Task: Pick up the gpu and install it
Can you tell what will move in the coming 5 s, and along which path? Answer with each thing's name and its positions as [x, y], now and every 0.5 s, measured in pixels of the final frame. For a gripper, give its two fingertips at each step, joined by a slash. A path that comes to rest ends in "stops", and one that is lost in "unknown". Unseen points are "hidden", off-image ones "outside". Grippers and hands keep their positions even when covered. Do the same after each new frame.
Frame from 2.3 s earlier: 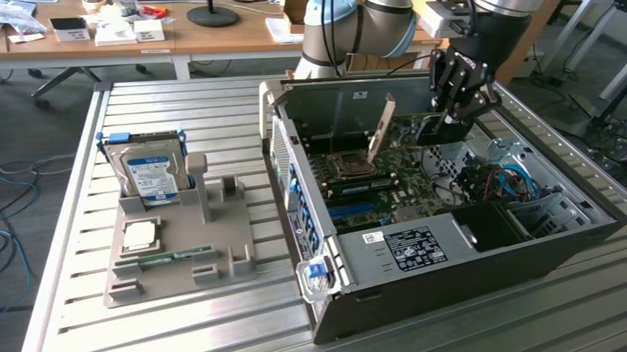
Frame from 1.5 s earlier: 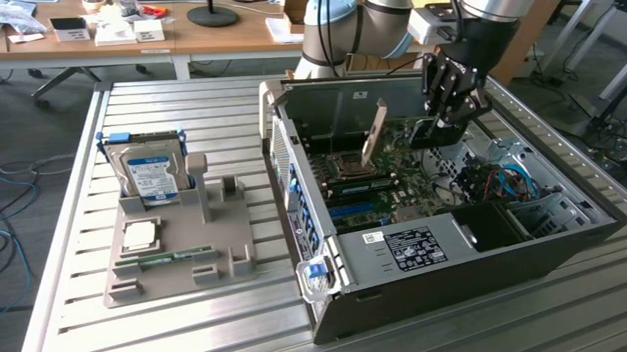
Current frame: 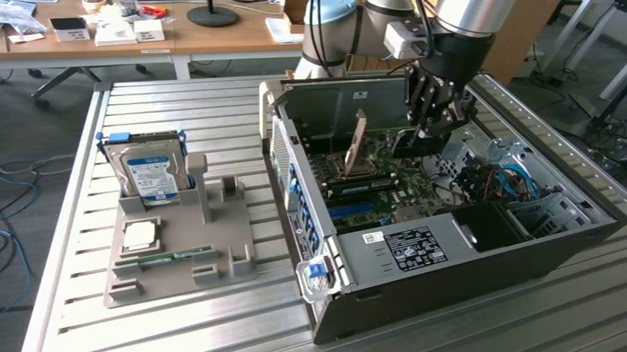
graphics card with metal bracket: [396, 145] [392, 148] [388, 151] [384, 154] [380, 158] [377, 161] [373, 165] [372, 167] stops
gripper: [413, 131]/[418, 139] [408, 134]/[412, 142] [404, 137]/[408, 145] [402, 141]/[406, 149] [399, 146]/[403, 154] [395, 150]/[399, 158] [391, 154]/[395, 162] [389, 156]/[393, 164] stops

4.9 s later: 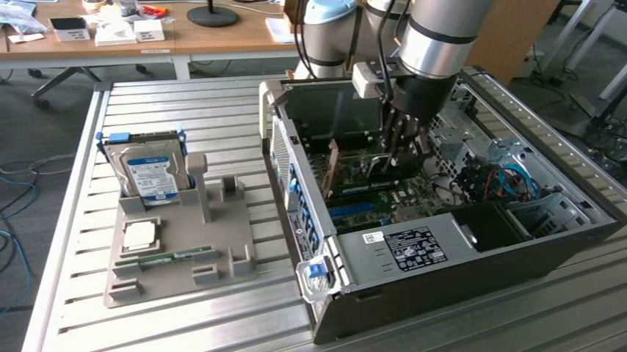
graphics card with metal bracket: [370, 170] [370, 173] [368, 175] [367, 177] [367, 178] [365, 179] [364, 181] [363, 183] stops
gripper: [388, 158]/[391, 166] [387, 161]/[390, 169] [385, 164]/[388, 172] [383, 165]/[387, 173] [382, 166]/[386, 174] [380, 169]/[384, 177] [379, 171]/[383, 180] [378, 172]/[381, 180] [376, 173]/[379, 181] stops

